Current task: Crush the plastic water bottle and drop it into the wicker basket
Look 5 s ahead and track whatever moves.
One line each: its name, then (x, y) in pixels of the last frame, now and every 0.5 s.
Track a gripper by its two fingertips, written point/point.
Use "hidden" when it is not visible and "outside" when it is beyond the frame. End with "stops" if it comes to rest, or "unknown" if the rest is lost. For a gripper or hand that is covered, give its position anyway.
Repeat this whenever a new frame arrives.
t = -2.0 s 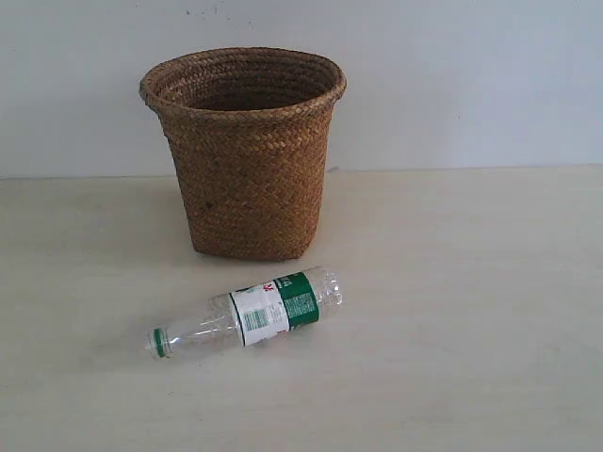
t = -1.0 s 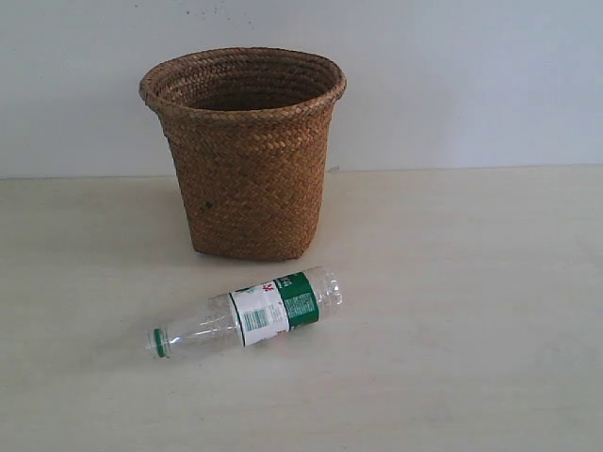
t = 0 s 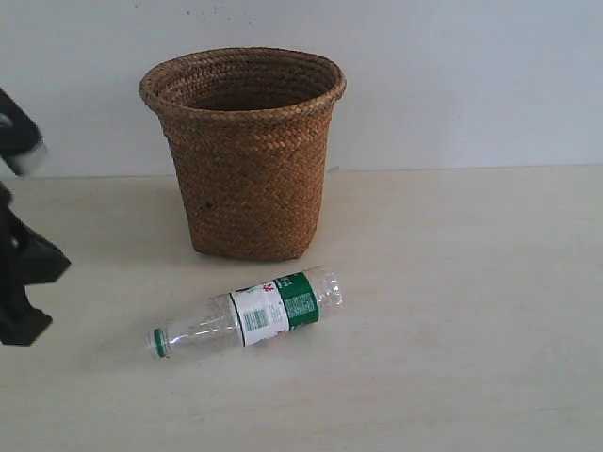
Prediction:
clear plastic water bottle with green and white label: (251, 315) (251, 315) (251, 315) (251, 317) (251, 323) (251, 328) stops
robot's left gripper: (51, 255)/(54, 259) (130, 291)/(144, 344) (145, 316)/(158, 366) (156, 315)/(170, 364) (162, 331)/(169, 365) (161, 333)/(163, 364) (160, 337)/(160, 368) stops
robot's right gripper: outside outside outside outside outside outside outside outside outside (341, 195)/(341, 195) (318, 266)/(318, 266)

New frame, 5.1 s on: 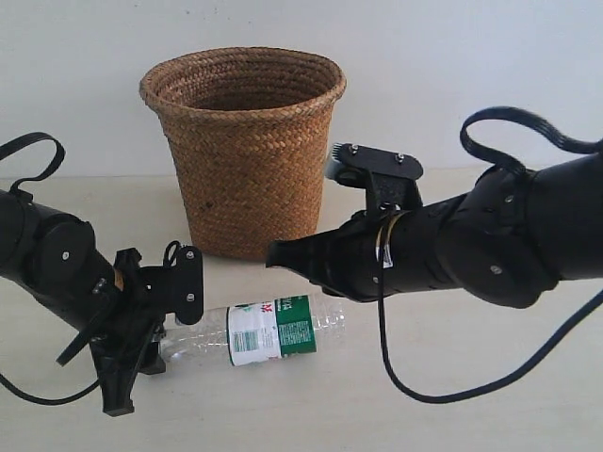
robot's right gripper: (313, 269)/(313, 269) (296, 308)/(296, 308) (298, 328)/(298, 328) (299, 337)/(299, 337) (305, 341)/(305, 341) (306, 342)/(306, 342) (300, 315)/(300, 315) (263, 321)/(263, 321) (252, 318)/(252, 318) (268, 312)/(268, 312) (270, 332)/(270, 332)

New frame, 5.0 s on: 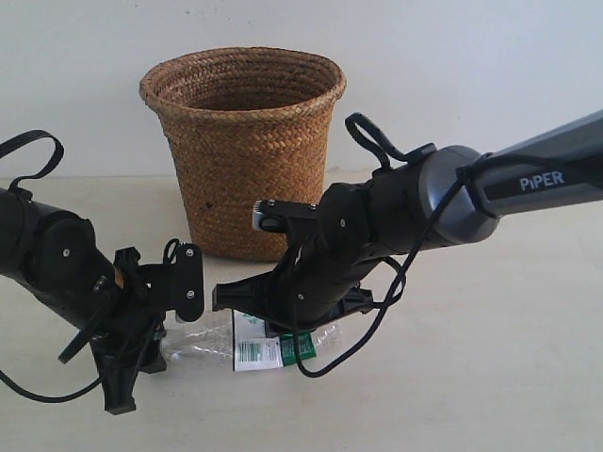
clear plastic water bottle with green and white label: (253, 340) (253, 338) (254, 336) (254, 335) (255, 334) (255, 333) (263, 326) (273, 278) (280, 209) (278, 164) (266, 92)
robot's left gripper: (163, 337)/(162, 369) (163, 336)/(162, 368) (161, 336)/(160, 367) (162, 337)/(162, 369) (162, 337)/(162, 369) (163, 335)/(163, 367) (162, 337)/(161, 369) (181, 274)/(183, 309) (159, 233)/(164, 272) (155, 162)/(163, 201) (144, 107)/(152, 145)
robot's right gripper: (270, 332)/(270, 332) (271, 347)/(271, 347) (267, 327)/(267, 327) (290, 235)/(290, 235) (416, 188)/(416, 188) outside outside outside outside stops

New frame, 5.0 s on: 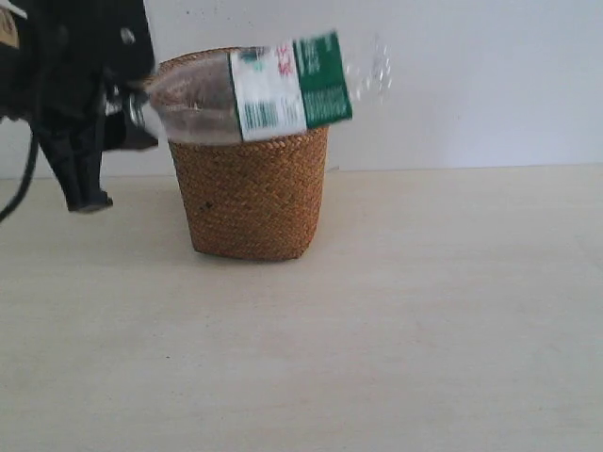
robot's left gripper: (144, 107)/(152, 145) outside/(153, 2) (28, 117)/(86, 194) (137, 311)/(186, 367) (259, 366)/(262, 368) (240, 374)/(238, 380) (114, 210)/(114, 219) outside outside outside outside

